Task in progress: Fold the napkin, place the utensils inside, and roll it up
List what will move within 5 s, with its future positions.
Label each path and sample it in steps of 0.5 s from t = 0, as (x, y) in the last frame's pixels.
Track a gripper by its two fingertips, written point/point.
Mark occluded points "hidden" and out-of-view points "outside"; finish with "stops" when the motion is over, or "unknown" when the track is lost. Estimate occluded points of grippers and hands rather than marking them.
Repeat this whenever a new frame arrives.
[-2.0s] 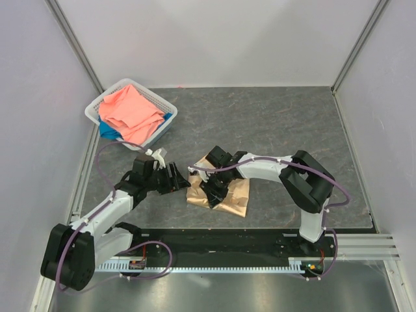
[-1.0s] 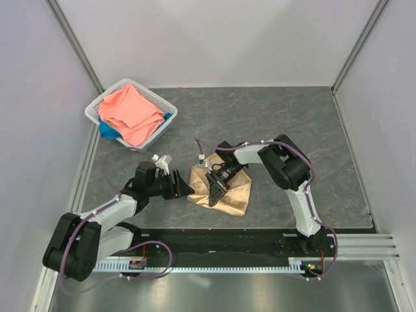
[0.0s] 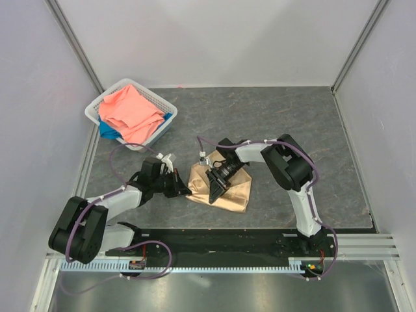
robot's left gripper: (191, 192)/(191, 192) (191, 193)/(191, 193) (191, 194)/(191, 194) (191, 194)/(191, 194) (188, 193)/(192, 191) (181, 189)/(189, 187) (180, 194)/(190, 192) (184, 195)/(188, 194) (188, 196)/(188, 196) stops
robot's right gripper: (210, 202)/(212, 201) (208, 195)/(213, 185) (205, 204)/(209, 191) (207, 207)/(211, 195) (206, 203)/(207, 199) (205, 205)/(206, 203) (204, 206)/(205, 206) (205, 207)/(206, 206) (205, 204)/(208, 202) (206, 201)/(211, 189) (208, 209)/(212, 196)

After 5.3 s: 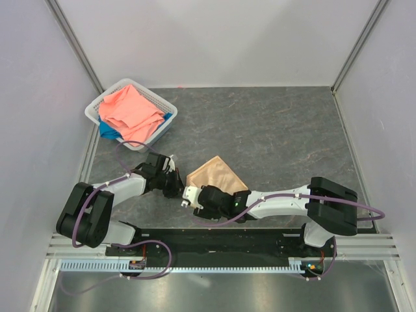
robot's left gripper: (189, 196)/(189, 196) (190, 196)/(190, 196) (190, 196)/(191, 196) (181, 189)/(191, 187) (180, 193)/(190, 191) (186, 191)/(191, 191) (190, 195)/(190, 195) stops
robot's right gripper: (208, 211)/(212, 198) (204, 212)/(208, 199) (206, 212)/(208, 204) (204, 207)/(205, 205) (206, 207)/(207, 206) (207, 206)/(208, 206) (207, 206)/(208, 206) (208, 197)/(212, 192) (205, 201)/(210, 188) (208, 206)/(212, 192) (207, 204)/(209, 199)

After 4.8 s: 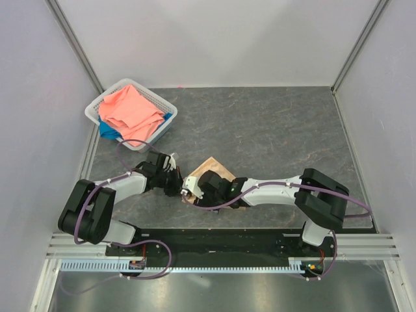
tan satin napkin: (214, 189) (213, 191) (213, 194) (213, 196) (214, 196) (213, 193) (212, 190) (212, 189) (214, 192) (216, 195) (217, 197)
robot's left gripper: (191, 194)/(191, 194) (183, 187)/(192, 184) (179, 188)/(189, 186) (178, 194)/(188, 192) (185, 196)/(189, 195) (188, 197)/(188, 197) (188, 194)/(188, 194) (188, 193)/(188, 193) (190, 192)/(190, 192) (183, 186)/(193, 183) (183, 187)/(193, 186)
robot's right gripper: (208, 206)/(211, 193) (207, 203)/(208, 200) (207, 206)/(208, 204) (207, 208)/(208, 207) (207, 207)/(208, 207) (206, 203)/(210, 201) (208, 198)/(213, 186) (206, 202)/(210, 188) (206, 201)/(207, 194) (209, 200)/(210, 198) (208, 204)/(209, 203)

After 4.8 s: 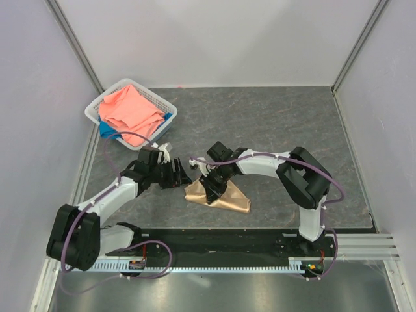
robot's left gripper: (180, 185)/(191, 182) (184, 193)/(193, 192) (190, 193)/(193, 192) (192, 194)/(192, 194) (191, 194)/(191, 194) (192, 194)/(192, 194) (189, 189)/(196, 186) (184, 183)/(194, 181) (188, 188)/(196, 187) (196, 193)/(196, 193) (197, 192)/(197, 192)
robot's right gripper: (208, 203)/(209, 201) (208, 203)/(209, 202) (208, 203)/(209, 203) (208, 198)/(212, 195) (209, 205)/(214, 191) (210, 205)/(213, 191) (210, 197)/(211, 194) (210, 203)/(211, 201) (210, 203)/(210, 203) (209, 203)/(211, 202) (210, 197)/(216, 184)

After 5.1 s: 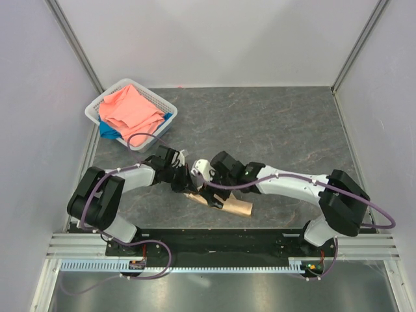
robot's left gripper: (197, 192)/(197, 192) (197, 192)/(197, 192) (190, 190)/(200, 187) (180, 183)/(192, 180) (187, 188)/(195, 186) (193, 188)/(194, 188) (194, 185)/(194, 185) (193, 185)/(193, 185) (193, 188)/(193, 188) (184, 176)/(195, 173) (186, 182)/(193, 180)
robot's right gripper: (209, 204)/(215, 188) (211, 209)/(216, 194) (212, 208)/(213, 204) (211, 208)/(212, 206) (210, 203)/(210, 202) (210, 202)/(210, 202) (207, 190)/(213, 182) (208, 203)/(215, 185) (208, 204)/(213, 190) (210, 199)/(212, 195) (210, 199)/(211, 198)

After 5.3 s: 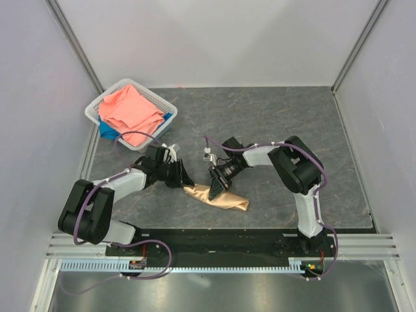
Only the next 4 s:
tan satin napkin: (216, 198) (218, 198) (220, 196) (221, 195) (221, 195) (231, 175) (257, 151) (275, 146) (279, 149)
robot's left gripper: (190, 185)/(194, 184) (194, 187)/(194, 187) (197, 181)/(197, 181) (197, 181)/(197, 181) (192, 177)/(201, 173) (183, 156)/(194, 152) (180, 149)/(190, 145) (175, 147)/(186, 144) (170, 139)/(182, 139)
robot's right gripper: (210, 199)/(211, 198) (207, 194)/(214, 189) (210, 204)/(218, 187) (214, 208)/(222, 190) (215, 200)/(219, 194) (227, 178)/(232, 176) (252, 152)/(258, 153) (269, 147)/(278, 148) (268, 133)/(287, 133)

